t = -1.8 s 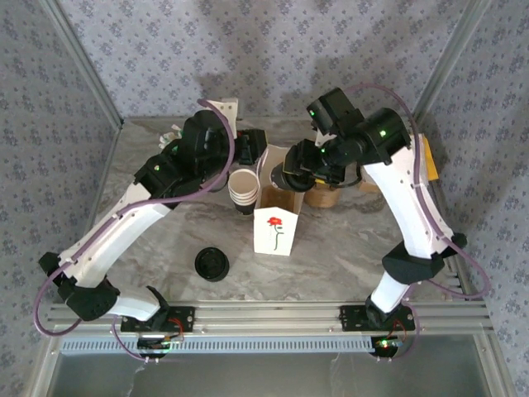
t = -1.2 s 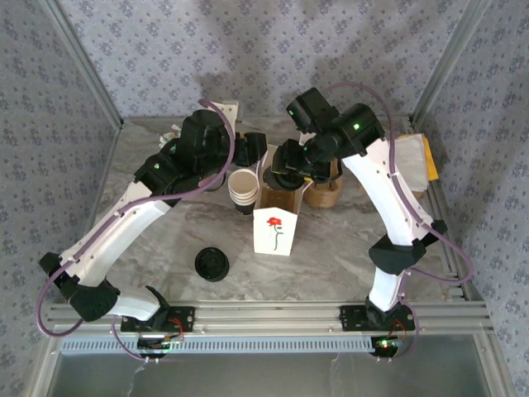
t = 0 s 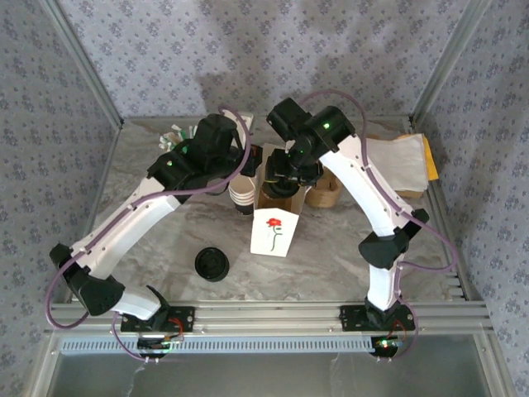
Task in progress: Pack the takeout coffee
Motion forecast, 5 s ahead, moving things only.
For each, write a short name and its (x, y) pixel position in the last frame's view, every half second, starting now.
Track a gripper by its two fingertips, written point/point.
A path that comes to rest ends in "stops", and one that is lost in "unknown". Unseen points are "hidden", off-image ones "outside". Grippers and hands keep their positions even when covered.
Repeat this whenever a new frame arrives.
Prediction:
white floral paper bag: (278, 203) (271, 208) (278, 208) (283, 208) (283, 207) (283, 206) (283, 207) (284, 210) (284, 213) (292, 215) (297, 216)
black lidded coffee cup: (281, 185) (283, 191) (290, 186) (296, 181) (296, 179) (294, 181) (287, 194) (291, 200) (295, 206) (296, 199) (296, 188)
robot's left gripper: (258, 151)/(259, 151) (252, 154)/(253, 154) (257, 152)/(257, 152) (268, 157)/(268, 156) (267, 152)/(267, 152) (261, 157)/(261, 157) (260, 156)/(260, 156) (246, 158)/(246, 158) (242, 167)/(242, 167) (251, 180)/(251, 179) (256, 184)/(257, 182)
robot's right gripper: (274, 179)/(296, 182) (276, 185)/(297, 187) (284, 179)/(305, 182) (291, 174)/(312, 177) (292, 171)/(313, 174) (287, 174)/(308, 177) (278, 188)/(300, 190) (282, 204)/(304, 205) (288, 204)/(310, 207) (291, 184)/(311, 188) (290, 180)/(311, 184)

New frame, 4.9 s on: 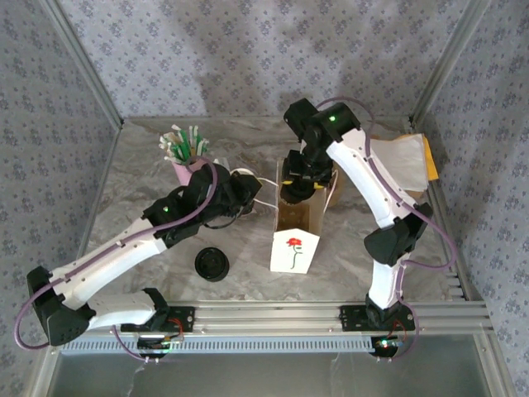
white floral paper bag: (299, 217) (290, 212) (283, 209) (282, 209) (284, 209) (287, 205) (290, 202) stops
black lidded coffee cup: (297, 190) (294, 180) (288, 174) (282, 178) (278, 177) (283, 177) (287, 177) (290, 188) (292, 198) (293, 201) (295, 203)
robot's left gripper: (258, 185)/(259, 183) (265, 180)/(266, 178) (263, 180)/(264, 178) (256, 183)/(256, 183) (260, 189)/(261, 188) (273, 191)/(274, 190) (263, 193)/(269, 180) (250, 196)/(262, 175) (231, 196)/(246, 175) (224, 195)/(239, 173) (222, 195)/(238, 173)
robot's right gripper: (291, 182)/(311, 185) (292, 172)/(312, 176) (281, 164)/(301, 167) (275, 171)/(295, 174) (270, 170)/(291, 172) (275, 162)/(295, 165) (280, 170)/(300, 172) (282, 182)/(302, 183) (284, 193)/(304, 193) (287, 201)/(307, 199) (286, 204)/(306, 201)

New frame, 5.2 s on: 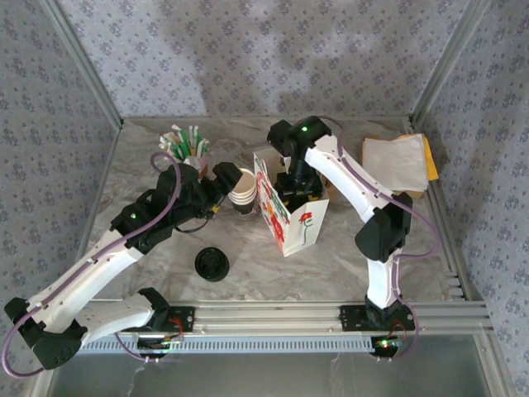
robot's right gripper: (287, 204)/(306, 201) (285, 206)/(305, 203) (286, 206)/(305, 203) (286, 206)/(305, 203) (286, 206)/(305, 203) (286, 206)/(305, 203) (286, 206)/(305, 202) (288, 209)/(307, 205) (290, 217)/(310, 213) stops

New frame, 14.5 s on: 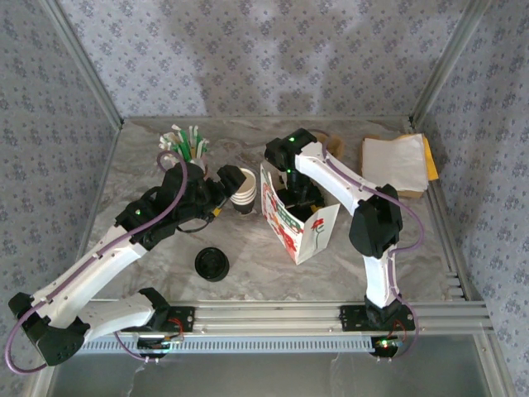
robot's left gripper: (223, 200)/(242, 177) (223, 198)/(242, 176) (223, 198)/(242, 176) (224, 199)/(242, 176) (224, 199)/(242, 176) (224, 199)/(242, 176) (225, 199)/(244, 177) (226, 199)/(245, 178) (229, 188)/(250, 168) (242, 177)/(267, 166) (250, 182)/(268, 175)

